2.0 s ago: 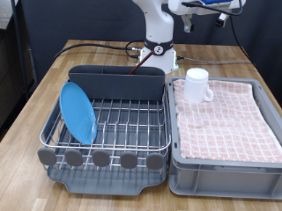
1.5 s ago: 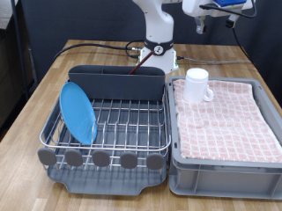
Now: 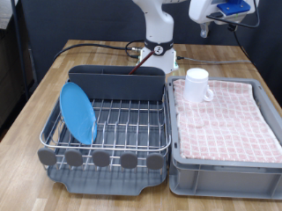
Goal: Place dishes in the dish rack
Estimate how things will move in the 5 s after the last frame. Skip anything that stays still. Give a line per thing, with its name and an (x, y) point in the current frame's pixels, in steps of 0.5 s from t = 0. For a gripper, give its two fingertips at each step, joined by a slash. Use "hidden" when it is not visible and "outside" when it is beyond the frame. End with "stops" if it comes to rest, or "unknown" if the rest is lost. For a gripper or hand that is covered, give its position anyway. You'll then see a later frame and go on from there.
gripper: (206, 36)/(228, 31) (206, 50)/(224, 44) (208, 64)/(225, 56) (207, 66)/(224, 58) (208, 74)/(224, 65) (206, 83)/(222, 73) (206, 91)/(221, 81) (203, 96)/(219, 86) (203, 98)/(214, 91) (206, 96)/(209, 94) (208, 92)/(210, 91)

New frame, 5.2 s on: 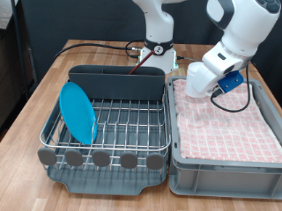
white mug: (199, 80) (197, 74) (193, 75) (184, 85) (176, 92) (173, 97) (171, 103) (166, 115) (161, 128) (157, 140) (155, 153)
gripper: (209, 89)/(211, 88) (208, 84)/(210, 83) (202, 84)/(205, 84) (194, 96)/(197, 96) (182, 102)/(185, 102) (181, 105)/(184, 104) (180, 111)/(183, 111) (175, 122)/(178, 122) (166, 138)/(169, 138) (161, 149)/(165, 149) (159, 162)/(162, 162)

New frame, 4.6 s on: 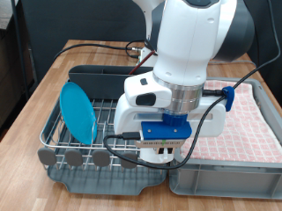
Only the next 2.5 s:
white mug: (156, 143) (155, 156) (154, 164) (155, 172) stops
gripper: (161, 151)/(164, 151) (158, 164)/(162, 164) (157, 169)/(161, 169) (148, 171)/(172, 168) (145, 161)/(184, 155) (152, 146)/(192, 142)

